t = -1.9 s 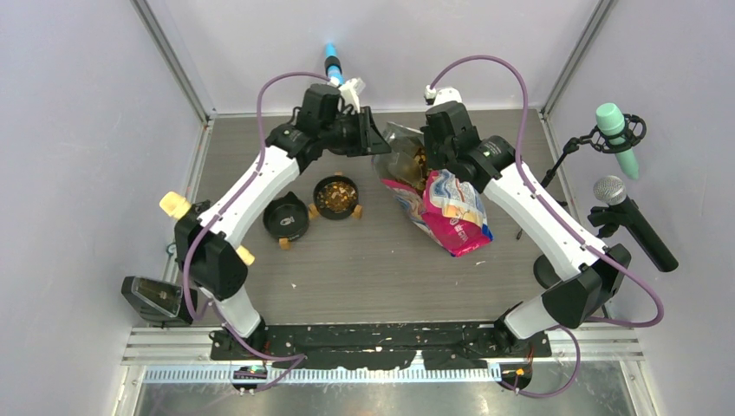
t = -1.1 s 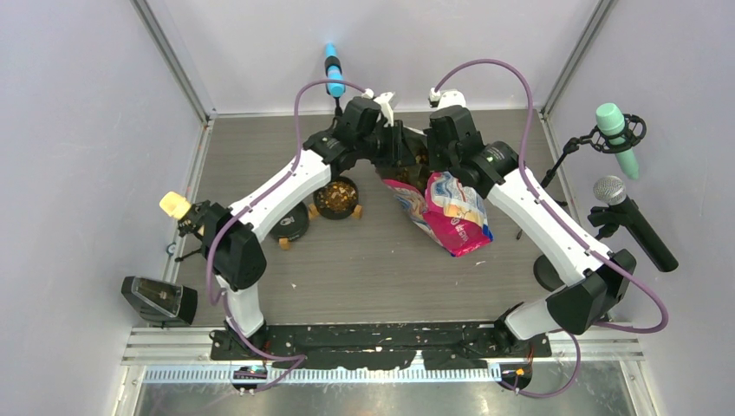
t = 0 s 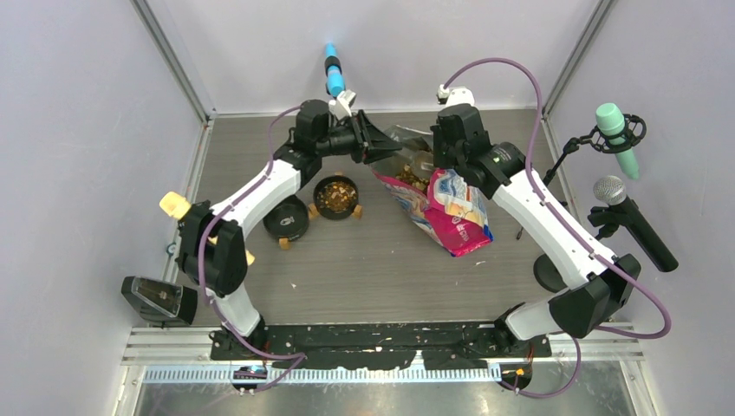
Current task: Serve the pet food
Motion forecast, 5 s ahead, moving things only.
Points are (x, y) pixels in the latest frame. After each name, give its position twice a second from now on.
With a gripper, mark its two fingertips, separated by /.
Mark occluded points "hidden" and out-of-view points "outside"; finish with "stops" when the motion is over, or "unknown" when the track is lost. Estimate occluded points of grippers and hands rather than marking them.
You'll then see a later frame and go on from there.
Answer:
clear plastic scoop: (411, 157) (398, 147) (387, 136) (379, 124) (363, 118) (314, 127) (304, 155) (301, 180) (307, 181) (312, 161) (344, 157)
robot's left gripper: (398, 150)/(400, 146) (372, 134)/(373, 129) (361, 130)/(362, 125) (353, 120)/(352, 115) (333, 116)/(332, 111) (287, 128)/(286, 123) (278, 150)/(280, 146) (281, 173)/(284, 169) (290, 168)/(296, 165) (293, 155)/(300, 153) (332, 112)/(337, 112)

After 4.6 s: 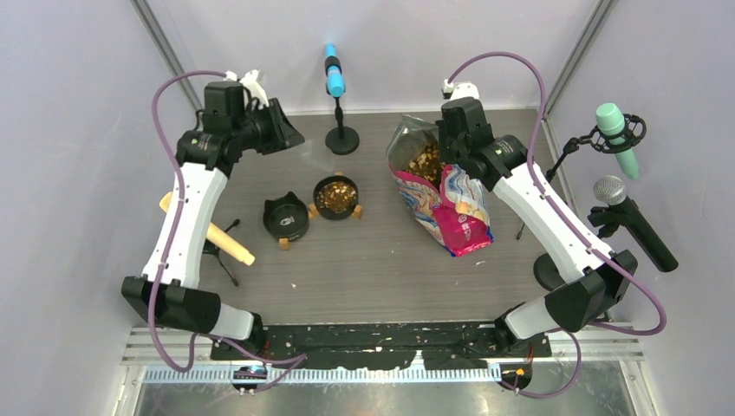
clear plastic scoop: (314, 154) (356, 158) (398, 161) (426, 167) (430, 171) hidden hidden hidden (424, 141) (416, 145) (407, 148)
robot's left gripper: (297, 140)/(303, 139) (352, 113)/(357, 113) (393, 134)/(398, 134) (414, 154)/(420, 155) (425, 162)/(431, 164) (436, 167)/(442, 168) (441, 164)/(445, 162) (425, 152)/(429, 150) (403, 130)/(405, 128) (392, 138)/(396, 135) (383, 135)/(388, 132)
robot's right gripper: (447, 148)/(447, 148) (447, 149)/(447, 149) (449, 149)/(450, 149) (449, 149)/(449, 149) (449, 150)/(450, 150) (451, 150)/(451, 150) (454, 149)/(454, 149) (459, 147)/(459, 147) (465, 146)/(465, 146) stops

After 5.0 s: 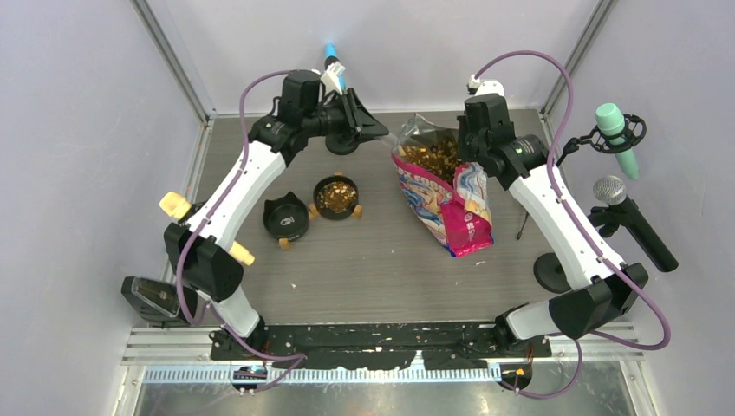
clear plastic scoop: (407, 148) (407, 140) (408, 132) (399, 119) (386, 109) (371, 101) (342, 98) (297, 115) (278, 143) (270, 159) (262, 174)
robot's left gripper: (382, 134)/(387, 131) (381, 129)/(386, 126) (376, 126)/(378, 121) (367, 112)/(367, 106) (355, 108)/(354, 102) (334, 96)/(333, 90) (317, 100)/(316, 94) (266, 120)/(264, 115) (244, 155)/(243, 150) (233, 176)/(232, 171) (231, 186)/(230, 180)

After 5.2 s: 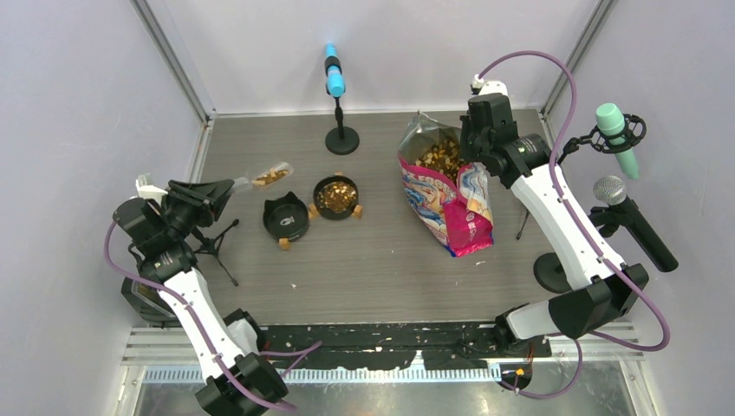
clear plastic scoop: (260, 179) (259, 184) (258, 188) (256, 197) (253, 202) (252, 204) (252, 207) (251, 205) (248, 197) (251, 182) (322, 157)
robot's left gripper: (230, 187)/(230, 181) (230, 193)/(230, 187) (228, 197)/(228, 191) (228, 204)/(228, 198) (223, 207)/(225, 201) (222, 209)/(224, 203) (220, 208)/(222, 202) (226, 204)/(229, 198) (232, 202)/(236, 196) (224, 181)/(228, 175) (291, 151)/(294, 146)

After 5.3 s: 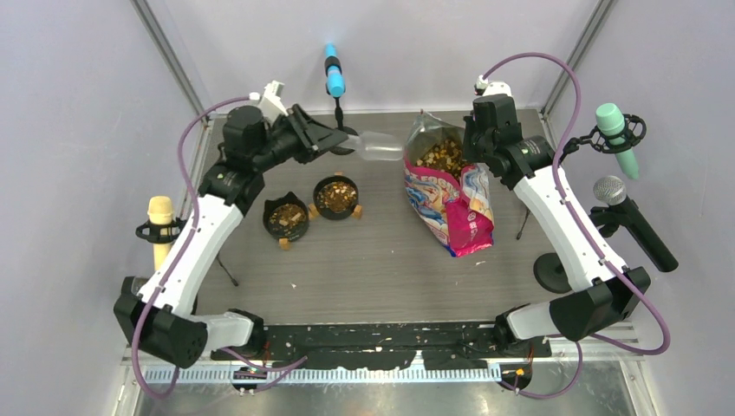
clear plastic scoop: (370, 145) (411, 118) (420, 150) (439, 157) (446, 167) hidden hidden hidden hidden (440, 146) (435, 140)
robot's left gripper: (342, 138)/(345, 135) (381, 110)/(385, 108) (399, 142)/(405, 143) (431, 143)/(437, 145) (444, 160)/(450, 162) (451, 166)/(457, 167) (458, 162)/(462, 160) (456, 162)/(460, 158) (440, 149)/(444, 146) (414, 132)/(418, 128) (397, 136)/(399, 131)

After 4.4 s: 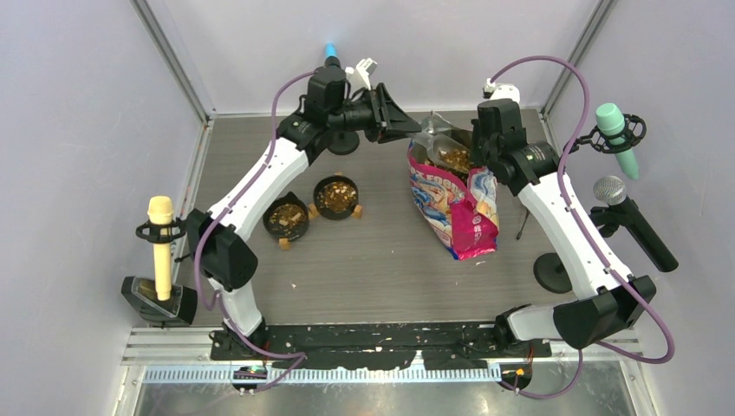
clear plastic scoop: (441, 147) (436, 141) (431, 135) (426, 130) (422, 120) (415, 103) (389, 82) (346, 80) (314, 105) (298, 132) (282, 159)
robot's left gripper: (417, 132)/(421, 128) (399, 137)/(402, 132) (396, 124)/(397, 119) (394, 122)/(394, 116) (389, 115)/(388, 109) (384, 100)/(384, 94) (365, 85)/(364, 78) (310, 85)/(308, 79) (277, 115)/(275, 109) (254, 147)/(252, 141) (248, 171)/(246, 165)

